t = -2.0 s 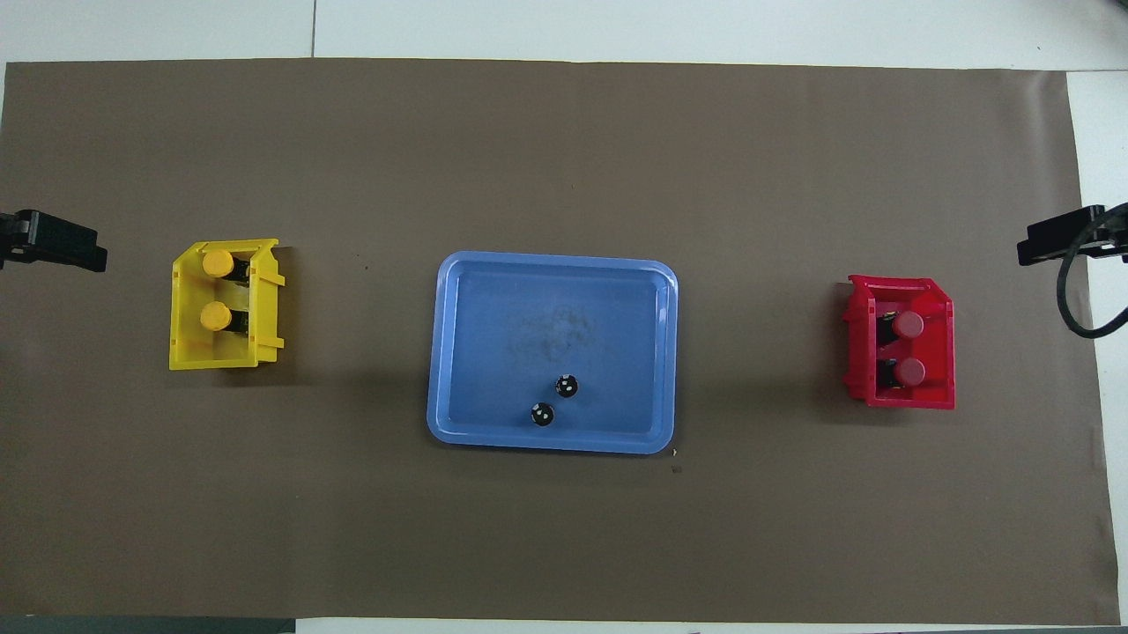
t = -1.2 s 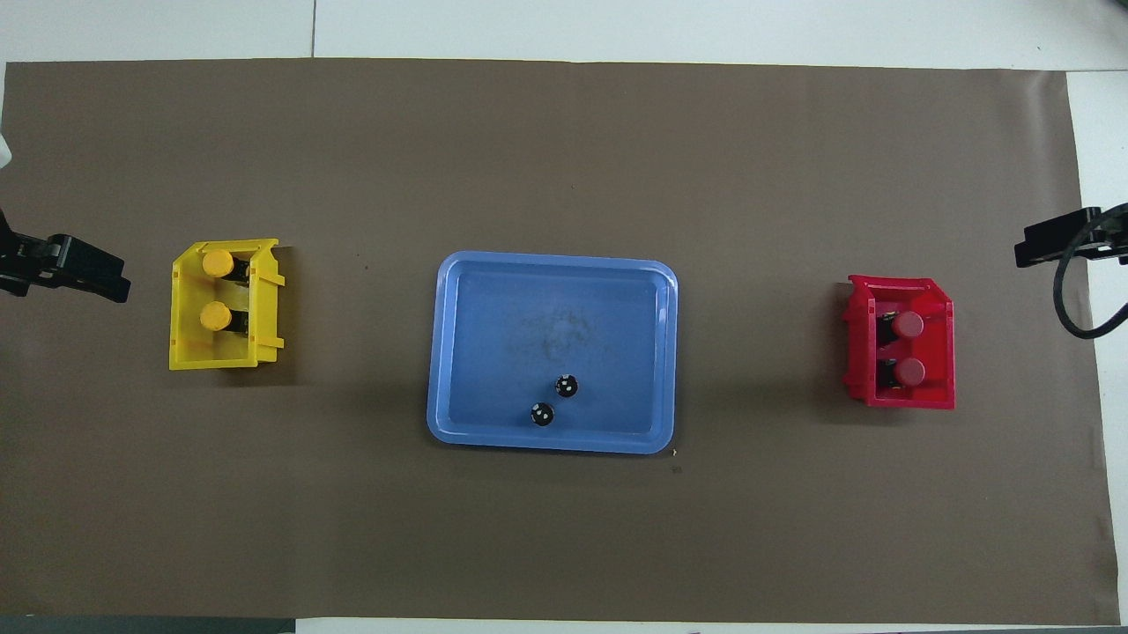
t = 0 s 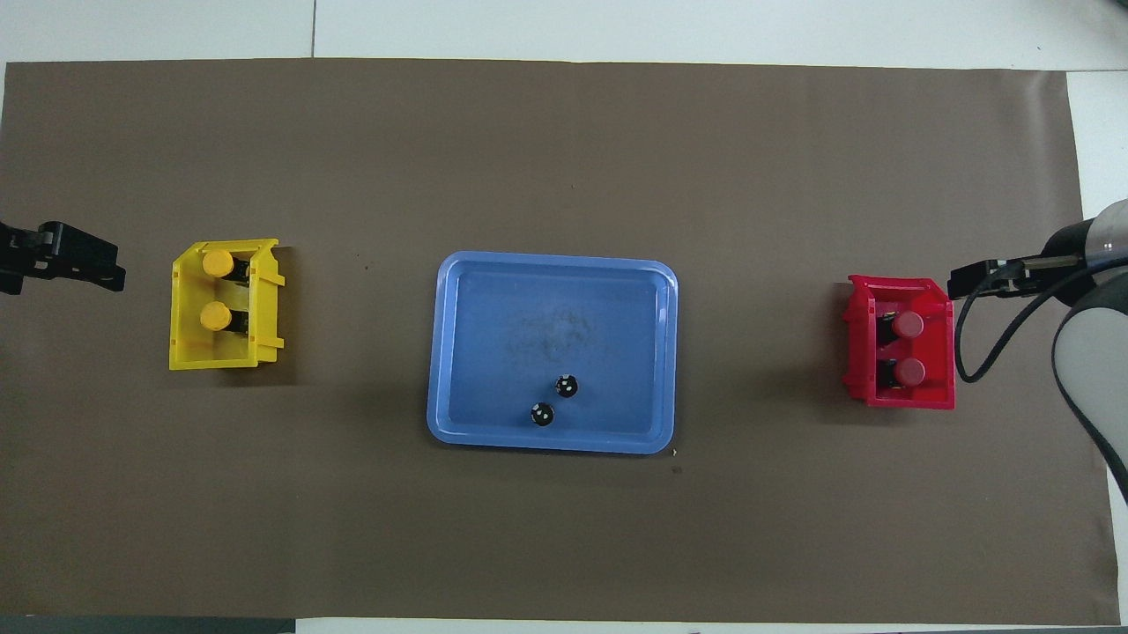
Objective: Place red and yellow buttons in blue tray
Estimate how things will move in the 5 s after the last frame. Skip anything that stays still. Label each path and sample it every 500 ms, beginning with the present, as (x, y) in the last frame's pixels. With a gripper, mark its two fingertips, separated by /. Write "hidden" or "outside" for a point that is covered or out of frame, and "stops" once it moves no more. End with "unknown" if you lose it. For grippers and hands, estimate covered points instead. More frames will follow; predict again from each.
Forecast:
red button: (902, 326) (902, 326) (902, 326) (902, 326) (902, 326) (915, 304) (827, 258) hidden hidden hidden (571, 317)
robot's left gripper: (111, 279)/(14, 283) (107, 273)/(10, 277) (113, 270)/(17, 272) (120, 267)/(26, 269) (129, 270)/(37, 272) (127, 268)/(35, 271) (175, 252)/(97, 254) (221, 250)/(172, 251) (227, 250)/(178, 252) (234, 255)/(186, 257) (237, 262)/(200, 263)
robot's right gripper: (1015, 287)/(950, 290) (946, 295)/(895, 298) (930, 310)/(884, 313) (927, 317)/(882, 319) (921, 321)/(891, 322) (936, 300)/(905, 302) (858, 243)/(823, 245) (603, 308)/(573, 305) (592, 303)/(563, 300) (597, 307)/(551, 301) (758, 232)/(698, 227)

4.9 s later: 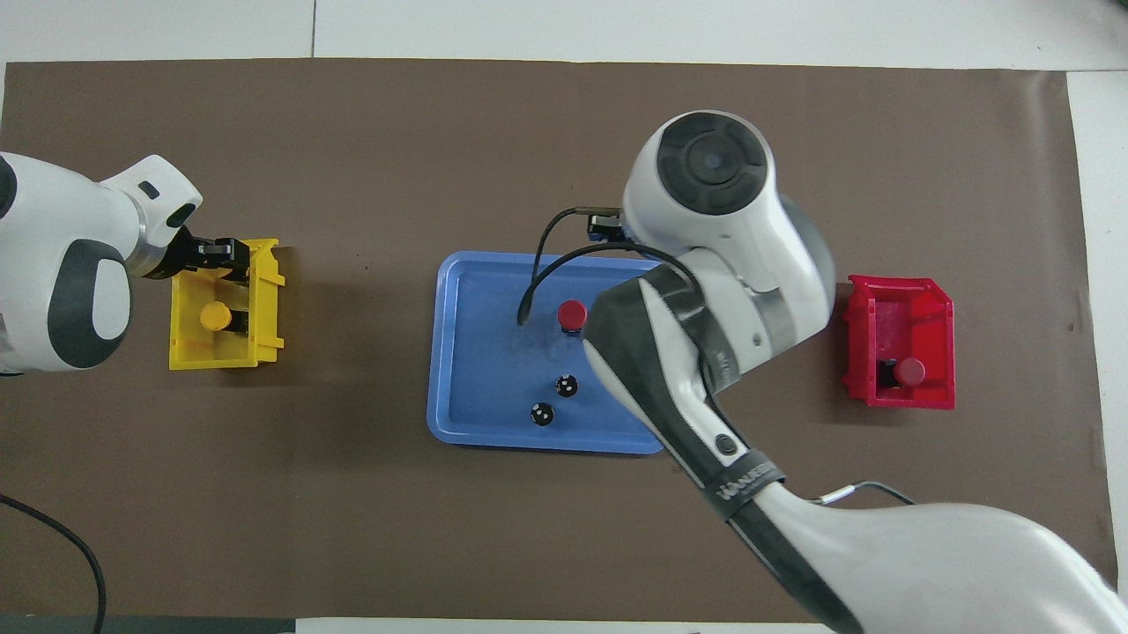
red button: (902, 372) (902, 372) (902, 372) (902, 372) (902, 372) (903, 360) (904, 322) hidden hidden hidden hidden
yellow button: (224, 264) (220, 268) (361, 289) hidden hidden hidden (522, 313) stops
robot's left gripper: (240, 260)/(193, 262) (228, 261)/(199, 262) (295, 249)/(261, 249) (507, 319)/(477, 317) (535, 312)/(507, 312) (531, 307)/(503, 307) (536, 313)/(478, 314) (381, 293)/(296, 291) (112, 292)/(20, 283) (175, 292)/(106, 291) (218, 306)/(168, 308)
robot's right gripper: (685, 240)/(627, 234) (931, 292)/(871, 293) (944, 343)/(892, 348) (928, 357)/(881, 362) (923, 361)/(880, 366) (920, 367)/(892, 370) (946, 329)/(915, 333) (751, 282)/(718, 279) (663, 293)/(633, 291) (650, 317)/(621, 317) (663, 316)/(614, 314)

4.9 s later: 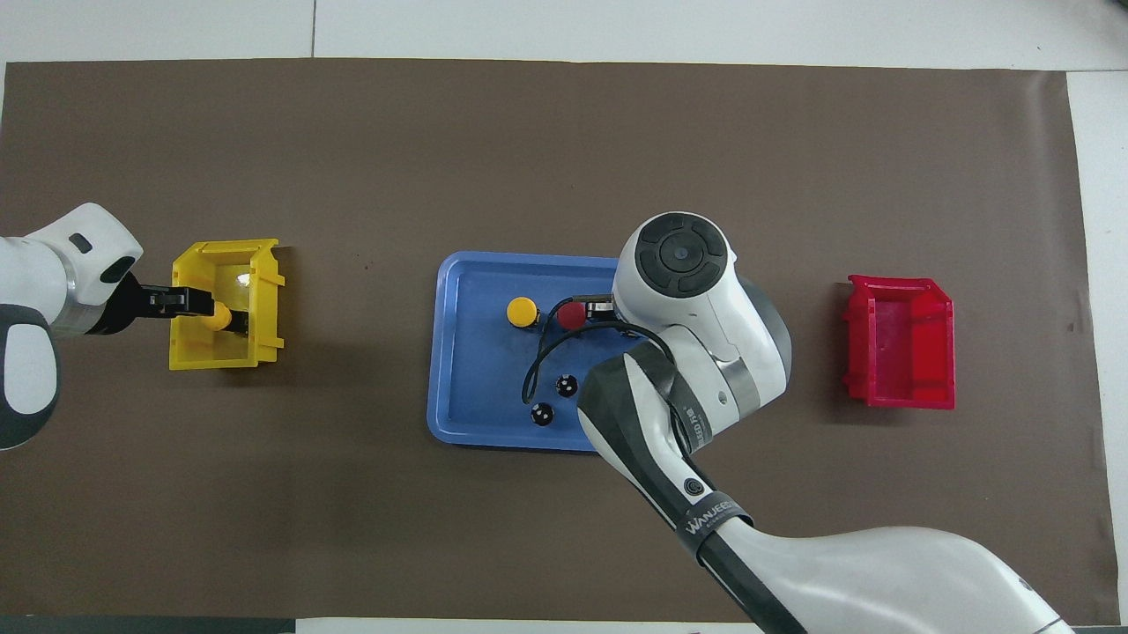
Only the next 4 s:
yellow button: (222, 317) (222, 317) (222, 317) (216, 303) (311, 293) (437, 305) (467, 306) stops
robot's left gripper: (205, 304)/(155, 306) (237, 302)/(189, 305) (239, 309)/(201, 311) (210, 300)/(181, 302) (329, 278)/(296, 279) (463, 294)/(434, 297) (479, 296)/(451, 298) (469, 296)/(403, 299) (266, 309)/(177, 300)
robot's right gripper: (657, 319)/(620, 318) (738, 262)/(664, 253) (930, 249)/(840, 239) (1078, 273)/(978, 267) outside/(1055, 288) (1120, 286)/(1020, 288) (1126, 270)/(1026, 270) stops

